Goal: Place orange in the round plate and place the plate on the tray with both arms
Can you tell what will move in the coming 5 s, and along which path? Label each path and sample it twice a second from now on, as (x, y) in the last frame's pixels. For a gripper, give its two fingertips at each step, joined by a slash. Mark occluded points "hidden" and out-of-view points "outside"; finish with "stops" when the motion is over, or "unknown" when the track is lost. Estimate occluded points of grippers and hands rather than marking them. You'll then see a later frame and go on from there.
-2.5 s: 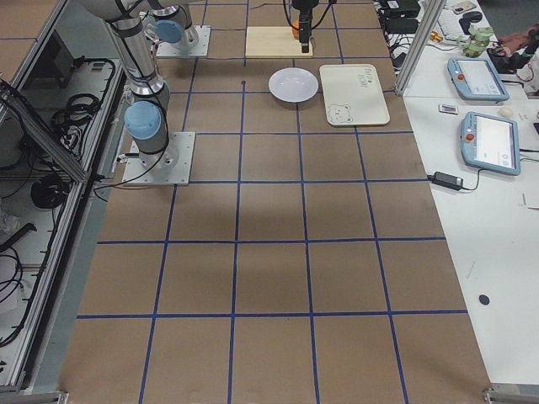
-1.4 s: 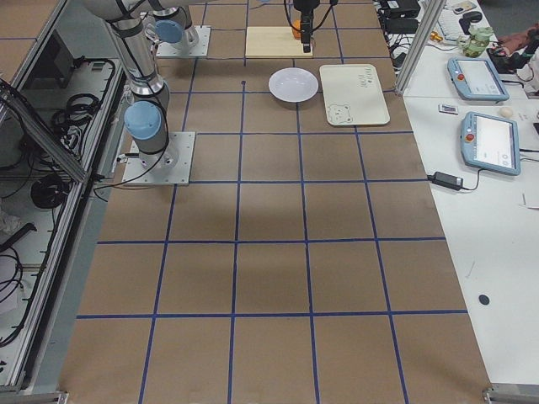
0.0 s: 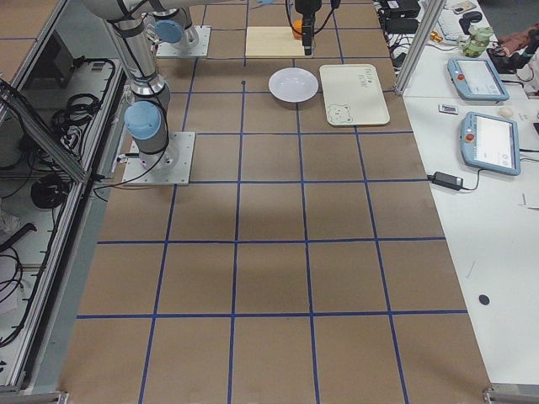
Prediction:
orange: (298, 29) (298, 29) (298, 29) (298, 29) (298, 32) (297, 40) (297, 49) (293, 67) (290, 82) stops
left gripper: outside outside (300, 19)/(300, 12) (299, 25)/(299, 18) (298, 36)/(298, 29) (298, 45)/(298, 37) (297, 53)/(297, 45) (295, 71)/(294, 63) (293, 84)/(291, 77) outside outside
right gripper: (308, 56)/(307, 47) (308, 56)/(307, 48) (308, 56)/(307, 48) (307, 58)/(306, 50) (305, 60)/(304, 52) (304, 62)/(304, 53) (303, 63)/(303, 55) (300, 71)/(300, 63) (298, 81)/(298, 71) (299, 90)/(299, 81) (300, 100)/(299, 90)

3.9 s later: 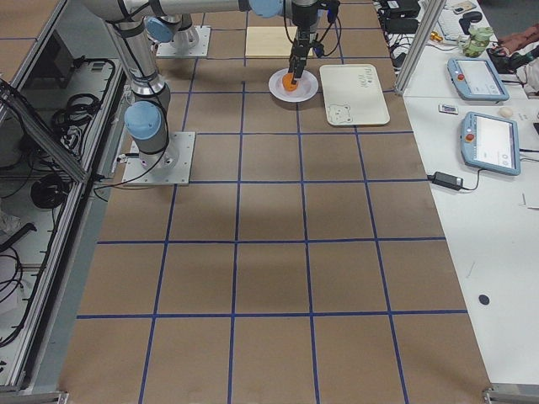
white round plate: (293, 84) (293, 84) (293, 84) (293, 84) (293, 84) (293, 84) (294, 84) (296, 81) (298, 78) (309, 77) (327, 78)
right gripper: (298, 78)/(298, 69) (299, 88)/(298, 78) (300, 98)/(299, 88) (300, 106)/(298, 96) (297, 109)/(296, 97) (294, 111)/(293, 99) (292, 113)/(292, 100) (294, 107)/(293, 97) (296, 101)/(295, 93) (305, 100)/(305, 92) (323, 101)/(323, 93)

